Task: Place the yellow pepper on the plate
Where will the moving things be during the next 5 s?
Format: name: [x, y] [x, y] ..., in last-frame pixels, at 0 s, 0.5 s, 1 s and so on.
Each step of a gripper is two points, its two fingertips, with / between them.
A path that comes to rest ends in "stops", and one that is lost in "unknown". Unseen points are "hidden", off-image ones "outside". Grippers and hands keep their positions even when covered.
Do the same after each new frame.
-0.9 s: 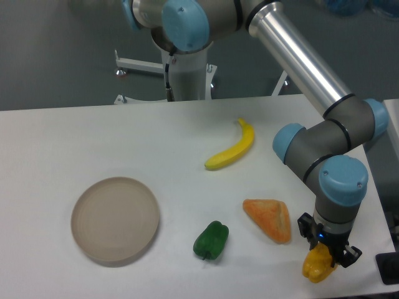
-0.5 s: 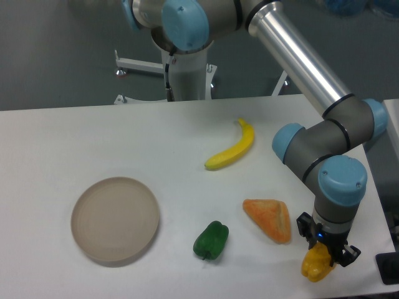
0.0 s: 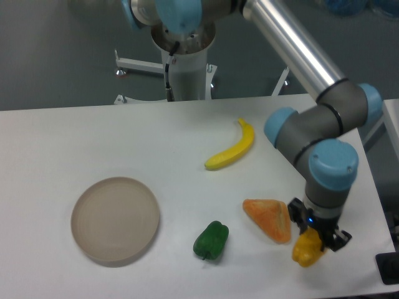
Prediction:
yellow bell pepper: [309, 248] [261, 214] [196, 210] [143, 207] [115, 206] stops
gripper: [325, 250]/[305, 235] [278, 209]/[258, 197] [203, 200]/[182, 193] [151, 203]/[132, 195] [124, 202]/[107, 193] [123, 204]/[106, 195] [123, 204]/[107, 195] [126, 204]/[100, 189] [127, 201]/[100, 185] [170, 199]/[141, 182] [222, 197]/[192, 178]

